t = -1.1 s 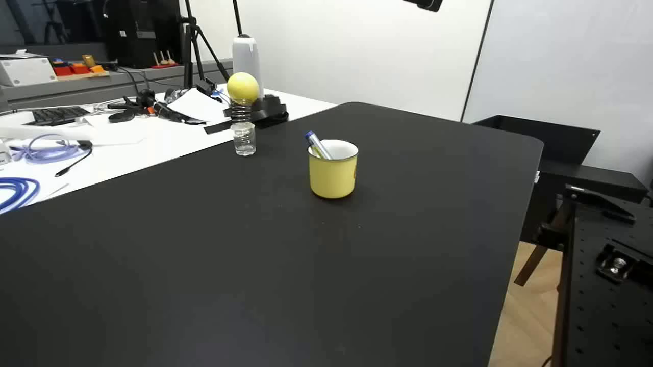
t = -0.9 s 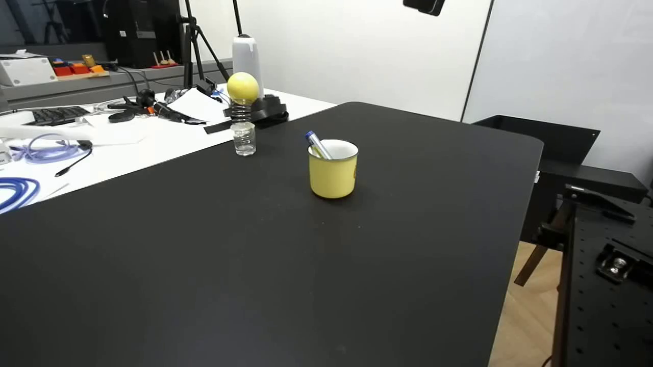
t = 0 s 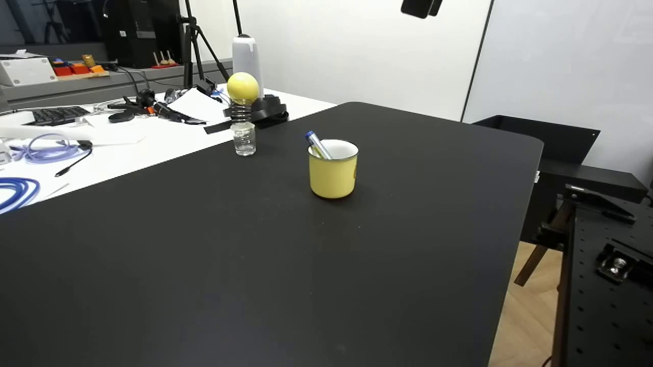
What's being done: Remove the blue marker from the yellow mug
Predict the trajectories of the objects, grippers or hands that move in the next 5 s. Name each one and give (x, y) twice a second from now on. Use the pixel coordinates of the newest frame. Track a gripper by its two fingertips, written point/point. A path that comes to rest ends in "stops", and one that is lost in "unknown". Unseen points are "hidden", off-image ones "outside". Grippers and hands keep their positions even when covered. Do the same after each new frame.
blue marker: (329, 160) (329, 160) (329, 160) (329, 160) (329, 160) (329, 160) (331, 160) (336, 154) (336, 130) (345, 100) (368, 98)
black robot gripper: (412, 14)/(432, 14) (414, 65)/(434, 49) (410, 80)/(430, 62) (367, 100)/(391, 85) (323, 121)/(352, 108) (292, 139)/(321, 129) (304, 145)/(317, 135) (307, 140)/(317, 127) (307, 116)/(317, 102) (317, 87)/(327, 73) (342, 84)/(352, 71)

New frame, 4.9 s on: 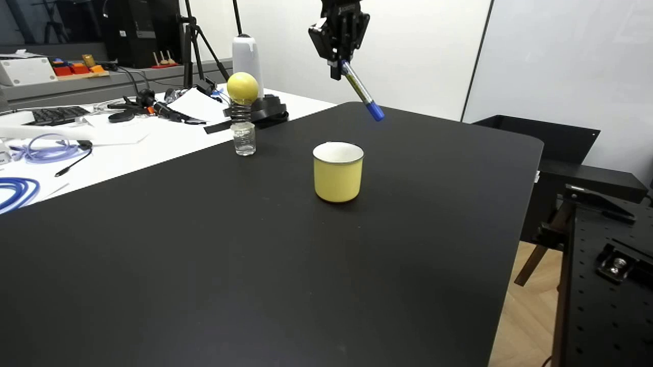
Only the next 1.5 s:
blue marker: (362, 92) (381, 115) (368, 140) (356, 166)
black robot gripper: (336, 77)/(346, 64) (357, 102)/(366, 90) (347, 123)/(357, 112) (341, 131)/(361, 124)

